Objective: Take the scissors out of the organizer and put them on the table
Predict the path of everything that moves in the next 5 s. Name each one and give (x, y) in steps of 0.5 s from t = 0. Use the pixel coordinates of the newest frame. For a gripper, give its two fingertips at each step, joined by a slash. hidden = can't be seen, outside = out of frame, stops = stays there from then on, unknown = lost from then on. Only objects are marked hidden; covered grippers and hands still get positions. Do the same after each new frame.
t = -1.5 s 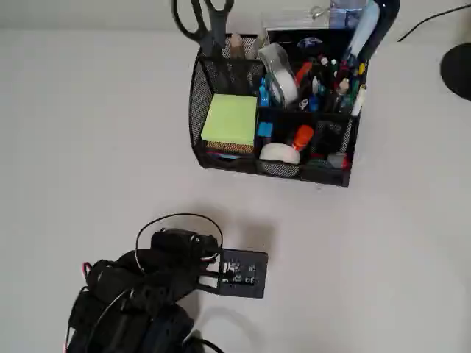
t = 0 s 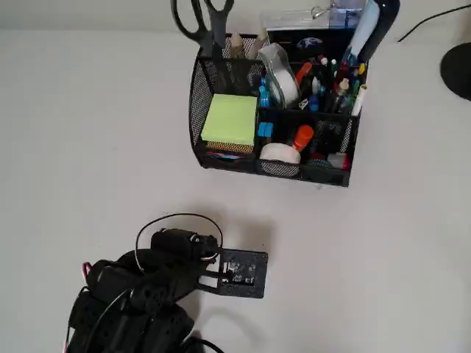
black robot gripper: (209, 259)/(212, 243) (209, 259)/(212, 243) (209, 259)/(212, 243) (209, 259)/(212, 243) (209, 259)/(212, 243) (209, 259)/(212, 243) (209, 259)/(212, 243) (209, 259)/(212, 243) (208, 229)/(208, 212) (205, 172)/(201, 154) (199, 84)/(190, 66)

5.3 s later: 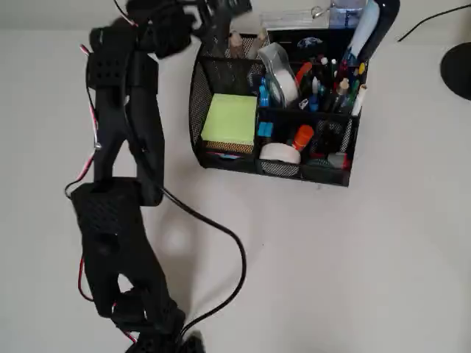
black and gray scissors: (212, 35) (213, 35) (213, 35) (212, 35) (212, 35) (214, 36) hidden hidden hidden hidden (166, 6)
black robot gripper: (196, 32)/(184, 13) (199, 30)/(184, 10) (205, 28)/(187, 7) (213, 32)/(199, 12) (216, 34)/(207, 18) (218, 35)/(213, 21) (228, 38)/(224, 24) (242, 42)/(240, 27) (245, 39)/(243, 24) (246, 33)/(244, 20) outside

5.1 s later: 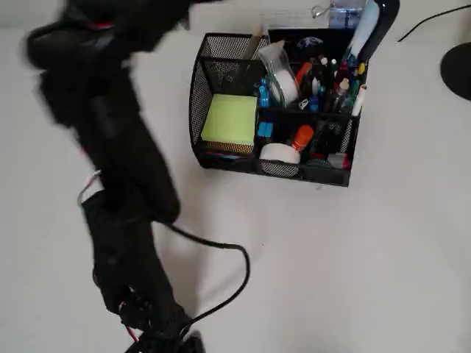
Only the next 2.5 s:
black and gray scissors: (166, 6) (149, 49) (116, 155) (149, 183) (200, 191) (240, 197)
black robot gripper: outside (130, 40)/(122, 28) (120, 165)/(114, 146) (160, 204)/(154, 185) (213, 221)/(208, 206) (255, 235)/(250, 222)

